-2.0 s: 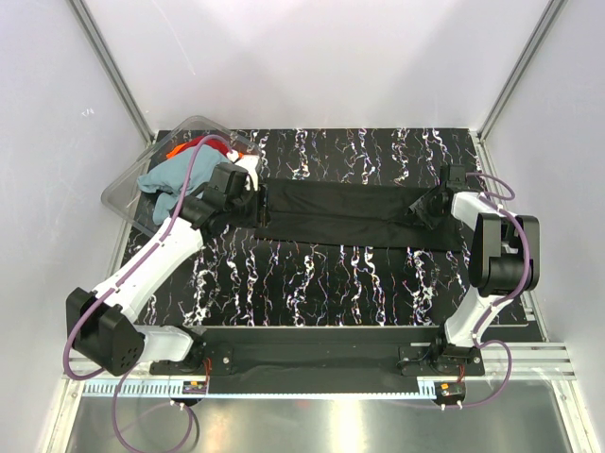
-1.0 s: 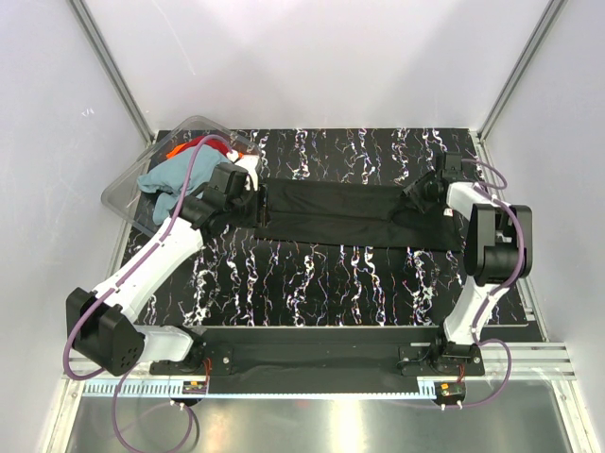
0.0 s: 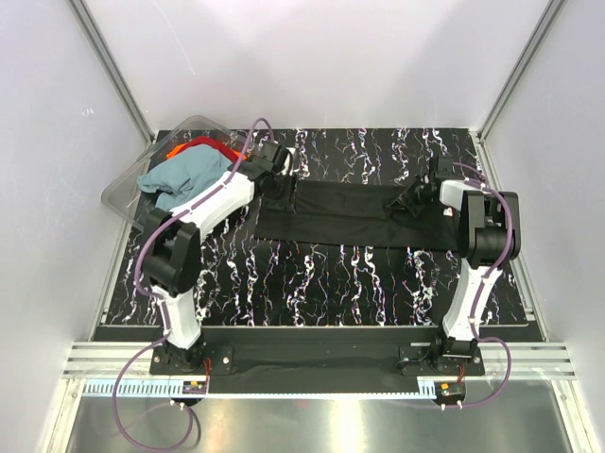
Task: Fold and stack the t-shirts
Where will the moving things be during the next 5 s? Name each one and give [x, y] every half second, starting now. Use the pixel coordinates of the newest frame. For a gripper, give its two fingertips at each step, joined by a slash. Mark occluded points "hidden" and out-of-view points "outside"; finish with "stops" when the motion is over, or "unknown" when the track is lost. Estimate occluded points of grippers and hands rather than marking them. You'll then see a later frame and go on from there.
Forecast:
black t-shirt: [360, 215] [360, 213] [359, 211] [361, 223] [361, 224] [363, 222] [366, 220] [364, 219] [361, 223] [343, 245] [343, 245]
left gripper: [295, 210]/[288, 209] [294, 224]/[288, 222] [297, 233]/[290, 232] [301, 262]/[294, 261] [306, 231]/[299, 234] [288, 240]/[281, 239] [284, 245]/[278, 246] [293, 200]/[286, 203] [285, 237]/[279, 237] [281, 280]/[274, 281] [290, 236]/[281, 239]
right gripper: [385, 205]/[392, 210] [386, 187]/[394, 195] [387, 179]/[395, 186] [434, 196]/[441, 204] [444, 207]/[451, 214] [444, 199]/[450, 206] [445, 185]/[451, 193] [446, 174]/[453, 184] [444, 182]/[451, 192] [441, 201]/[448, 208] [440, 198]/[445, 204]

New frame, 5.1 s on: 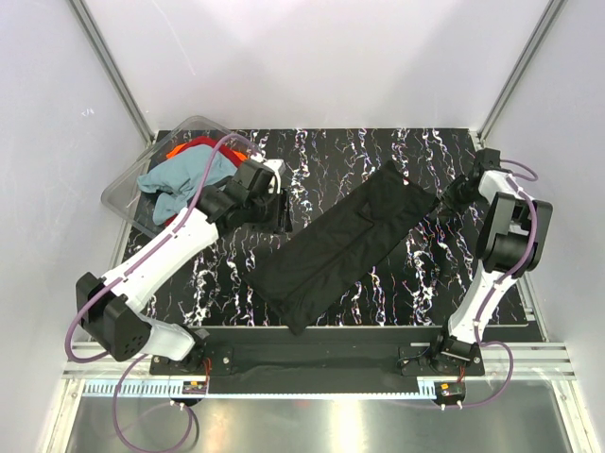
black t-shirt: [343, 245] [346, 242] [355, 231] [359, 226] [353, 234] [344, 241] [345, 234] [348, 226] [349, 225] [346, 233] [345, 236]
left gripper: [291, 229]/[282, 233] [292, 230]/[284, 234] [296, 236]/[288, 239] [298, 256]/[290, 258] [287, 280]/[279, 281] [279, 283]/[272, 284] [281, 265]/[274, 266] [292, 268]/[285, 269] [300, 282]/[294, 282] [300, 299]/[293, 299] [295, 297]/[286, 299]
right gripper: [440, 197]/[444, 203] [438, 191]/[443, 197] [436, 175]/[441, 180] [428, 175]/[434, 181] [419, 180]/[426, 185] [410, 172]/[416, 177] [405, 159]/[411, 164] [402, 149]/[408, 156] [403, 178]/[412, 188] [387, 195]/[397, 205] [363, 177]/[373, 186]

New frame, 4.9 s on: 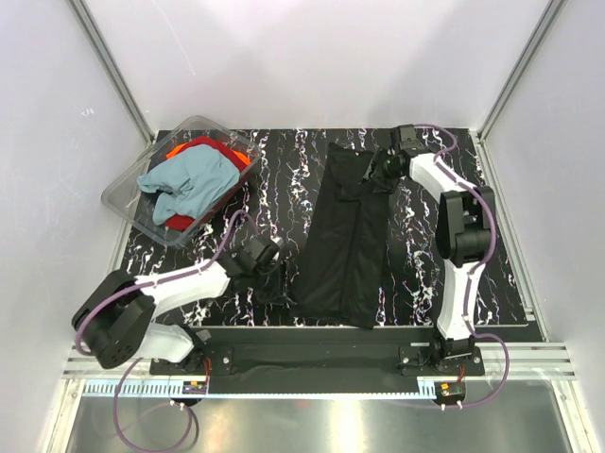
black t-shirt: [345, 237] [344, 231] [343, 222] stops
left gripper: [296, 303]/[287, 305] [287, 261]/[279, 264] [287, 270]/[278, 273] [292, 284]/[281, 286] [296, 290]/[286, 292] [296, 300]/[287, 303] [304, 299]/[295, 301] [305, 299]/[297, 300] [300, 298]/[295, 299] stops
right gripper: [365, 178]/[374, 188] [352, 170]/[362, 177] [346, 164]/[356, 170] [353, 162]/[365, 171] [376, 241]/[386, 255] [380, 283]/[390, 296] [378, 286]/[389, 298] [373, 293]/[384, 302] stops

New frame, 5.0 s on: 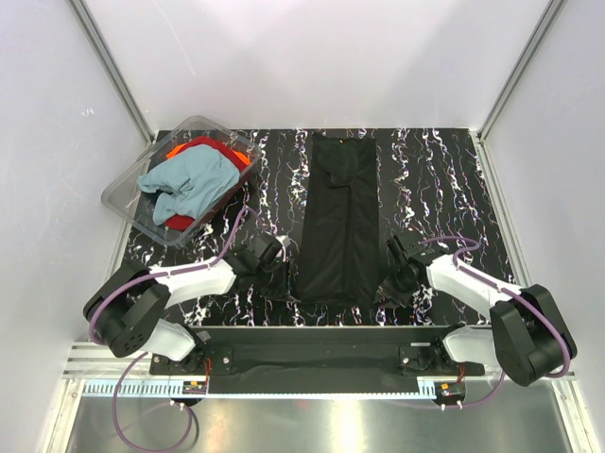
black t-shirt: [341, 221] [341, 219] [342, 207] [346, 194] [344, 187] [344, 185] [344, 184] [344, 184] [344, 187] [344, 198] [344, 211]
left gripper: [299, 300]/[295, 301] [302, 292]/[298, 293] [308, 260]/[304, 261] [315, 209]/[311, 210] [310, 189]/[306, 190] [310, 181]/[306, 183] [312, 178]/[304, 183] [313, 210]/[306, 215] [311, 230]/[305, 233] [304, 241]/[300, 243] [304, 254]/[299, 258]
right gripper: [375, 296]/[380, 302] [375, 287]/[378, 291] [373, 251]/[377, 254] [382, 207]/[386, 209] [379, 182]/[383, 184] [380, 171]/[384, 174] [376, 170]/[383, 176] [378, 204]/[386, 209] [381, 225]/[387, 229] [388, 243]/[393, 246] [387, 253]/[393, 258]

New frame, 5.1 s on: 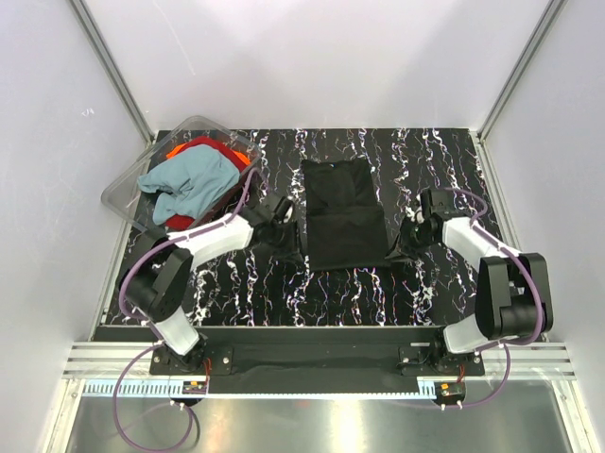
black t-shirt: [344, 215] [342, 213] [340, 211] [339, 210] [339, 210] [339, 210] [339, 210] [339, 213] [336, 227] [337, 246] [334, 237]
left gripper: [304, 258]/[300, 262] [310, 230]/[304, 235] [314, 209]/[307, 214] [306, 211]/[298, 214] [298, 235]/[290, 240] [303, 262]/[296, 268] [305, 259]/[299, 263] [301, 261]/[298, 263] [298, 271]/[294, 273] [300, 278]/[296, 280] [300, 243]/[296, 245]
right gripper: [386, 256]/[392, 260] [383, 230]/[390, 235] [376, 207]/[383, 211] [379, 218]/[388, 225] [379, 244]/[390, 256] [372, 258]/[382, 270] [373, 261]/[381, 269] [379, 263]/[384, 267] [390, 264]/[395, 268] [392, 262]/[397, 265] [383, 235]/[388, 238]

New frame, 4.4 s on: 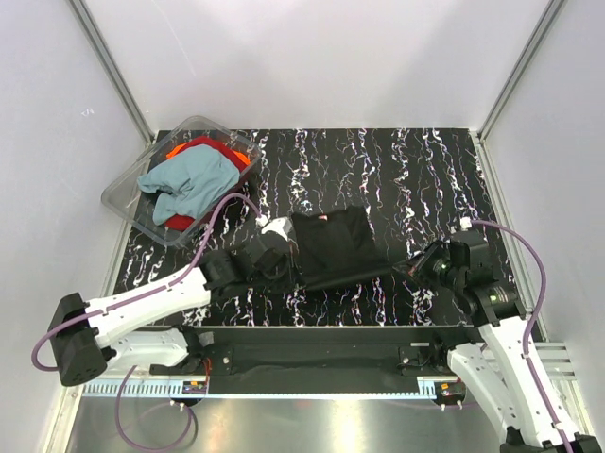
black t-shirt: [337, 248] [335, 239] [332, 229] [331, 224] [331, 224] [331, 224] [332, 223] [333, 223] [334, 222] [337, 220] [338, 219]
left gripper: [300, 285]/[296, 287] [300, 250]/[296, 252] [300, 216]/[296, 217] [303, 193]/[299, 195] [313, 190]/[306, 192] [314, 196]/[306, 199] [310, 202]/[303, 204] [306, 208]/[299, 210] [300, 229]/[294, 230] [297, 230]/[290, 231] [300, 233]/[292, 235]
right gripper: [394, 267]/[399, 271] [385, 240]/[390, 244] [376, 214]/[380, 217] [370, 202]/[376, 207] [370, 215]/[379, 223] [367, 219]/[378, 227] [368, 211]/[378, 219] [369, 203]/[378, 210] [371, 201]/[377, 206] [372, 198]/[378, 203] [371, 185]/[379, 193]

